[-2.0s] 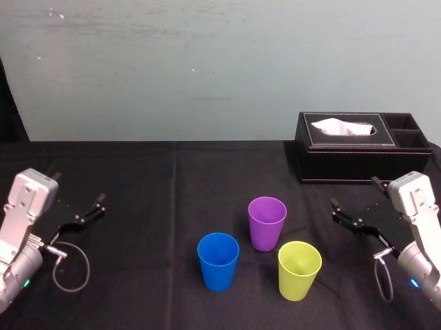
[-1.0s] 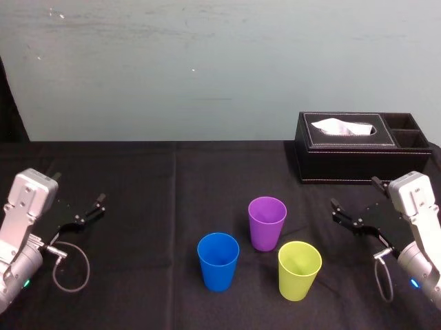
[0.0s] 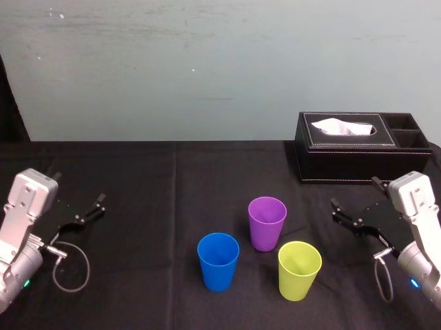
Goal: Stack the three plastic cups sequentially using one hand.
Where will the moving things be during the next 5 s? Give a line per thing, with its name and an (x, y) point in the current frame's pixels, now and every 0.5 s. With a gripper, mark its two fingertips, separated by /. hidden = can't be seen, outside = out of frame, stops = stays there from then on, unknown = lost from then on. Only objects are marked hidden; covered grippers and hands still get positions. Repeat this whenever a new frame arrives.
robot's right gripper: (334, 199)/(372, 180) (335, 199)/(372, 180) (342, 198)/(381, 179) (362, 258)/(400, 238) (343, 312)/(377, 287) (309, 315)/(341, 288) (296, 299)/(331, 274) (292, 284)/(327, 260) (286, 280)/(321, 257) (280, 282)/(314, 260) (276, 280)/(310, 258)

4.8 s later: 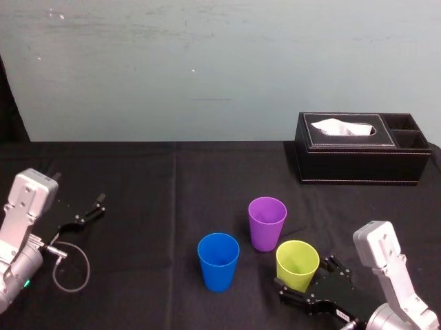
lime green plastic cup: (297, 269) (296, 268) (296, 265) (292, 247) (260, 212) (230, 207) (219, 215) (217, 222) (216, 224) (216, 226) (216, 232)
robot's right gripper: (276, 280)/(310, 257) (277, 279)/(309, 258) (280, 277)/(304, 260) (278, 257)/(302, 239) (249, 217)/(272, 198) (212, 214)/(235, 194) (204, 226)/(227, 205) (204, 231)/(226, 210) (202, 233)/(224, 212) (202, 236)/(225, 216) (203, 241)/(225, 221)

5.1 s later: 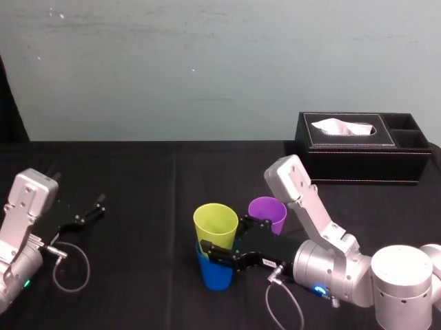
lime green plastic cup: (216, 233) (216, 233) (217, 255) stops
robot's right gripper: (203, 242)/(225, 222) (203, 242)/(225, 222) (199, 246)/(230, 219) (205, 226)/(238, 198) (242, 213)/(278, 189) (277, 238)/(314, 219) (275, 249)/(310, 232) (261, 239)/(296, 222) (257, 236)/(292, 219) (253, 234)/(288, 217) (250, 233)/(285, 216)

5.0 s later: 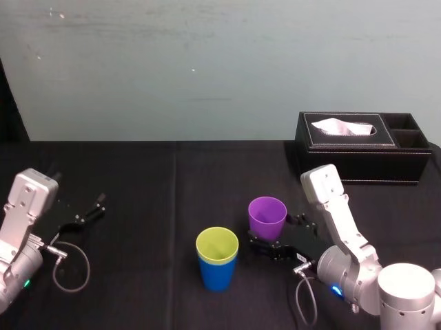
purple plastic cup: (266, 223) (266, 223) (266, 223) (266, 223) (267, 220) (270, 201) (269, 181) (252, 193) (237, 209) (230, 218) (225, 219)
robot's right gripper: (251, 233)/(285, 216) (248, 231)/(283, 215) (248, 227)/(283, 212) (249, 227)/(282, 212) (253, 225)/(278, 214) (256, 206)/(282, 193) (254, 180)/(281, 166) (237, 197)/(263, 179) (222, 218)/(246, 196) (214, 226)/(238, 204) (211, 227)/(234, 206)

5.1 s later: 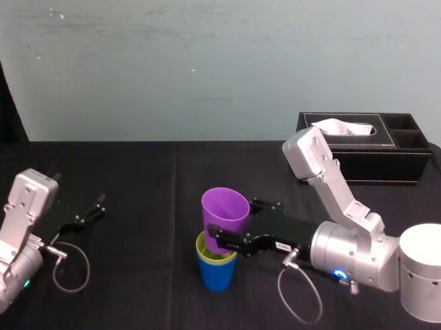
purple plastic cup: (224, 219) (221, 221) (219, 226) (218, 233) (218, 242) (217, 250) stops
robot's right gripper: (209, 226)/(232, 206) (206, 228)/(229, 207) (205, 232)/(227, 212) (204, 239)/(226, 219) (203, 242)/(225, 222) (200, 246)/(230, 218) (203, 227)/(235, 200) (237, 199)/(274, 184) (261, 204)/(300, 193) (262, 208)/(301, 196) (262, 208)/(300, 196)

